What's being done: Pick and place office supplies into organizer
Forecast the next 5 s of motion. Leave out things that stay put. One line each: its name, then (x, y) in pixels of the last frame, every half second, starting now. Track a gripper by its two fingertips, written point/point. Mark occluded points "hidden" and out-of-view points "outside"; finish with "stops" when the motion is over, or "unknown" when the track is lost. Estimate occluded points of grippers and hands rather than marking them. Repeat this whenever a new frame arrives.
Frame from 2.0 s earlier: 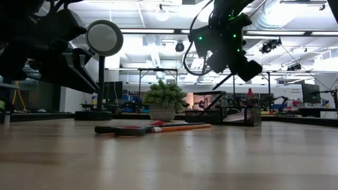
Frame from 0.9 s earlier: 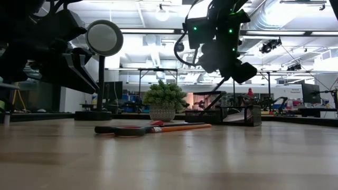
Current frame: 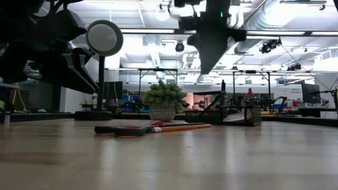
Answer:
robot's right gripper: (207, 75)/(205, 75) (200, 92)/(197, 91) (196, 108)/(193, 107) (200, 122)/(197, 122) (201, 128)/(200, 127) (201, 126)/(201, 126) (189, 99)/(189, 99) (188, 10)/(188, 10) (191, 5)/(191, 5) outside (201, 53)/(200, 53)

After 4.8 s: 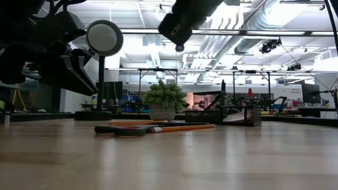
robot's left gripper: (96, 93)/(93, 94) (101, 85)/(99, 86) (118, 69)/(117, 69) (138, 58)/(137, 58) (168, 81)/(167, 83) (177, 102)/(175, 104) (174, 112)/(172, 113) (173, 120)/(172, 121) (171, 126)/(170, 128) (174, 126)/(173, 127) (175, 126)/(174, 127)
robot's right gripper: (187, 26)/(187, 26) (203, 63)/(203, 63) (244, 117)/(244, 117) (235, 67)/(235, 67) (239, 61)/(239, 61) (240, 63)/(240, 63) (239, 61)/(239, 61) (240, 60)/(240, 60) (238, 58)/(238, 58) stops

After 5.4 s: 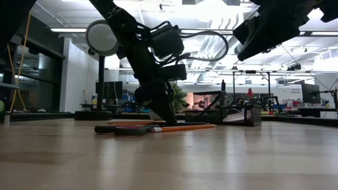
black pen: (182, 125) (183, 125) (185, 119) (188, 106) (191, 89) (193, 54) (196, 63) (199, 79) (205, 92) (211, 101) (211, 101)
robot's left gripper: (174, 126)/(174, 127) (174, 127)/(174, 127) (174, 127)/(174, 127) (179, 117)/(179, 117) (183, 89)/(183, 89) (186, 47)/(186, 47) (192, 58)/(192, 58) (196, 76)/(196, 76) (200, 77)/(194, 80) (190, 64)/(182, 70) (173, 62)/(170, 65)
robot's right gripper: (240, 58)/(240, 58) (244, 60)/(244, 60) (243, 61)/(243, 61) (244, 61)/(244, 61) (258, 54)/(258, 54) (270, 48)/(270, 48) (273, 47)/(273, 47) (283, 39)/(283, 39) (278, 36)/(278, 36) (276, 36)/(276, 36) (270, 38)/(270, 38)

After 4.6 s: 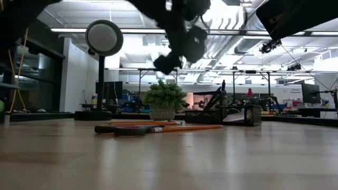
robot's left gripper: (188, 61)/(181, 67) (169, 64)/(166, 66) (146, 98)/(141, 100) (130, 100)/(123, 102) (121, 100)/(117, 102) (115, 119)/(112, 121) (119, 125)/(116, 128) (114, 121)/(110, 124) (118, 110)/(115, 112) (121, 112)/(118, 114) (121, 116)/(119, 119)
robot's right gripper: (276, 36)/(276, 36) (268, 39)/(268, 39) (271, 46)/(271, 46) (263, 46)/(263, 46) (257, 50)/(257, 50) stops

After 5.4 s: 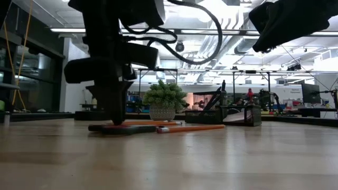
scissors with black and red handles: (133, 129) (137, 129) (140, 117) (145, 93) (155, 80) (168, 59) (182, 39) (185, 66) (189, 71) (193, 87) (193, 89)
orange pencil: (191, 128) (266, 147) (312, 158) hidden hidden hidden hidden hidden hidden hidden hidden
robot's left gripper: (121, 122)/(119, 124) (121, 129)/(120, 131) (122, 116)/(122, 116) (135, 87)/(135, 87) (136, 68)/(136, 68) (163, 29)/(163, 29) (175, 28)/(175, 28) (181, 53)/(181, 53) (186, 57)/(186, 57) (193, 73)/(193, 73) (195, 74)/(193, 75)
robot's right gripper: (257, 50)/(257, 50) (257, 53)/(257, 53) (258, 54)/(258, 54) (263, 74)/(263, 74) (250, 66)/(250, 66) (248, 59)/(247, 59) (255, 59)/(255, 59) (268, 58)/(268, 58) (266, 57)/(266, 57) (265, 54)/(265, 54) (265, 54)/(265, 54)

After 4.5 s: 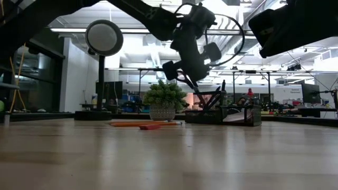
robot's left gripper: (193, 73)/(193, 73) (195, 74)/(193, 75) (195, 69)/(186, 72) (195, 70)/(187, 72) (193, 71)/(190, 71) (192, 54)/(190, 55) (188, 61)/(186, 63) (192, 64)/(186, 72) (192, 78)/(186, 86) (194, 80)/(189, 89) (193, 80)/(188, 88)

